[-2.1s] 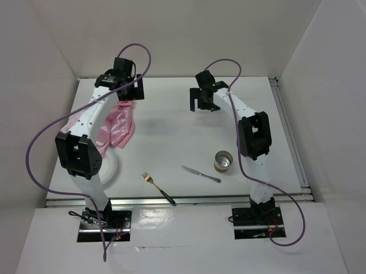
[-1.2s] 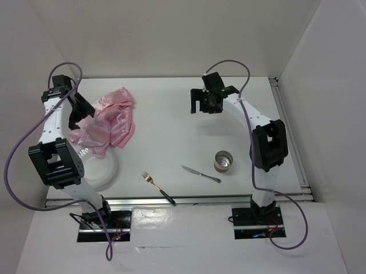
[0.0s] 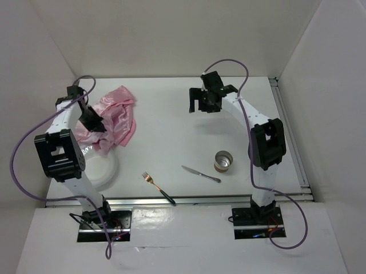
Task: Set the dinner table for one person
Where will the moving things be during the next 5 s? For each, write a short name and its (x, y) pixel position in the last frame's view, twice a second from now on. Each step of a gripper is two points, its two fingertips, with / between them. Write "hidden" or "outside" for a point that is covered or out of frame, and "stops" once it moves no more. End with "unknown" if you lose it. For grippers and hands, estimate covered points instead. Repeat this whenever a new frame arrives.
pink satin cloth: (109, 120) (131, 117) (141, 116) (141, 116) (141, 116) (141, 116) (141, 115) (144, 114) (145, 114) (156, 102) (176, 77)
robot's left gripper: (105, 130)/(105, 130) (155, 113)/(157, 113) (134, 120)/(144, 121) (143, 136)/(152, 140) (140, 136)/(150, 140) (140, 137)/(150, 141) (139, 139)/(139, 139) (136, 124)/(136, 124) (134, 123)/(134, 123) (126, 101)/(127, 101) (112, 74)/(112, 73)
robot's right gripper: (190, 112)/(207, 112) (191, 112)/(208, 112) (195, 119)/(211, 121) (200, 121)/(216, 125) (201, 122)/(217, 126) (201, 122)/(216, 127) (196, 124)/(211, 127) (171, 131)/(184, 128) (170, 131)/(182, 130) (174, 117)/(174, 117) (221, 53)/(221, 53)

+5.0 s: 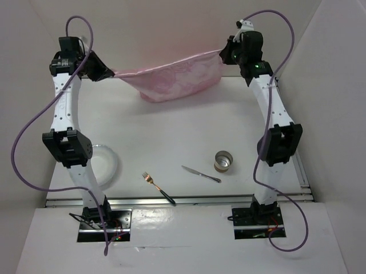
pink satin cloth: (176, 77) (172, 83) (175, 90) (177, 89) (176, 97) (177, 114) (177, 119) (177, 120) (178, 122) stops
robot's left gripper: (112, 74)/(112, 73) (94, 55)/(94, 55) (106, 60)/(106, 60) (112, 51)/(113, 51) (119, 94)/(119, 93) (105, 122)/(115, 112) (139, 129)/(139, 129) (141, 139)/(141, 139) (141, 140)/(141, 140) (140, 144)/(140, 144) (133, 123)/(137, 121)
robot's right gripper: (221, 53)/(221, 53) (238, 54)/(238, 54) (236, 59)/(236, 59) (232, 41)/(232, 41) (231, 88)/(231, 88) (231, 116)/(245, 118) (217, 127)/(217, 127) (216, 139)/(216, 139) (218, 145)/(218, 145) (219, 145)/(219, 145) (221, 120)/(233, 125)

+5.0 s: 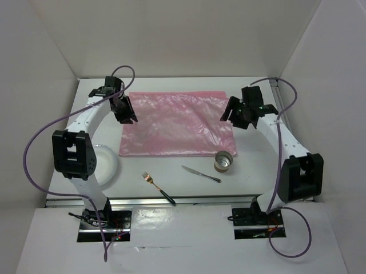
metal cup: (223, 161) (222, 160) (222, 159) (221, 129) (216, 95) stops
robot's left gripper: (133, 123)/(137, 121) (127, 110)/(131, 108) (128, 112)/(131, 111) (128, 101)/(132, 99) (129, 107)/(135, 104) (126, 114)/(132, 110) (120, 125)/(128, 120) (108, 124)/(117, 118) (101, 109)/(112, 102) (92, 125)/(103, 116) (96, 107)/(109, 99)
robot's right gripper: (221, 120)/(233, 125) (226, 149)/(239, 156) (229, 160)/(232, 161) (235, 116)/(235, 116) (223, 93)/(223, 93) (227, 97)/(227, 97) (218, 97)/(231, 102) (210, 80)/(225, 85) (146, 138)/(160, 135) (137, 144)/(151, 142) (115, 163)/(129, 164)

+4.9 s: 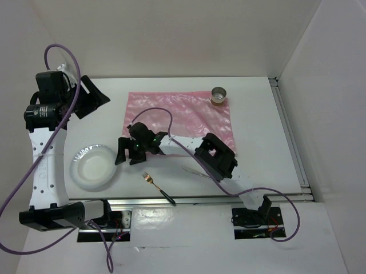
white plate: (94, 166) (94, 166) (91, 167) (97, 162) (126, 136) (166, 116) (174, 120) (179, 123) stops
robot's left gripper: (96, 107)/(109, 99) (97, 108)/(110, 101) (97, 111)/(110, 104) (92, 105)/(106, 98) (92, 103)/(106, 96) (96, 112)/(109, 105) (94, 114)/(108, 107) (98, 120)/(110, 113) (123, 151)/(136, 145) (150, 184)/(162, 180) (156, 193)/(166, 188)
robot's right gripper: (116, 163)/(130, 164) (101, 164)/(114, 164) (106, 166)/(108, 166) (108, 168)/(110, 168) (138, 127)/(141, 128) (181, 119)/(183, 120) (188, 122)/(190, 123) (184, 119)/(196, 127) (191, 117)/(206, 124) (203, 118)/(218, 125) (205, 120)/(221, 127)

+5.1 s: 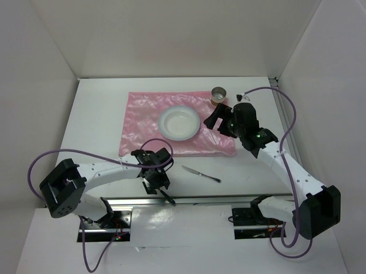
gold fork with dark handle: (158, 188) (158, 188) (159, 188) (157, 173) (150, 138) (146, 123) (145, 123) (144, 126) stops
silver knife: (201, 174) (201, 174) (201, 174) (201, 174) (201, 174) (201, 174) (201, 174) (201, 174) (201, 174) (199, 176) (192, 182)
robot's left gripper: (156, 193)/(166, 188) (159, 193)/(168, 188) (163, 190)/(164, 189) (156, 183)/(157, 182) (148, 132)/(150, 131) (145, 124)/(147, 124) (143, 125)/(144, 125) (141, 128)/(145, 129) (135, 123)/(146, 125) (129, 107)/(141, 105) (132, 110)/(144, 109)
robot's right gripper: (205, 121)/(221, 127) (204, 122)/(219, 128) (204, 122)/(220, 128) (207, 122)/(223, 128) (216, 112)/(233, 117) (218, 117)/(236, 121) (217, 120)/(235, 124) (201, 143)/(218, 142) (200, 169)/(213, 168) (197, 177)/(210, 174) (190, 183)/(194, 181)

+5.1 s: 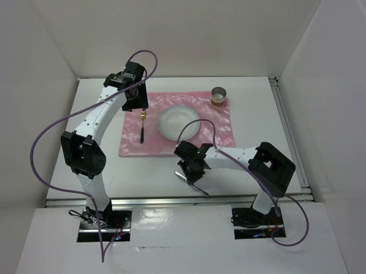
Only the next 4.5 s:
silver knife: (191, 184) (186, 182) (178, 177) (176, 175) (178, 177) (179, 179) (186, 166) (205, 134) (211, 123) (214, 124)
robot's left gripper: (132, 110)/(144, 109) (132, 112)/(144, 110) (131, 111)/(143, 110) (129, 106)/(142, 104) stops
robot's right gripper: (189, 183)/(191, 183) (184, 182)/(186, 181) (172, 176)/(178, 172) (177, 179)/(183, 175) (178, 181)/(180, 180) (184, 184)/(185, 183) (188, 168)/(190, 167) (210, 133)/(212, 133) (210, 129)/(212, 129) (214, 129)/(215, 129)

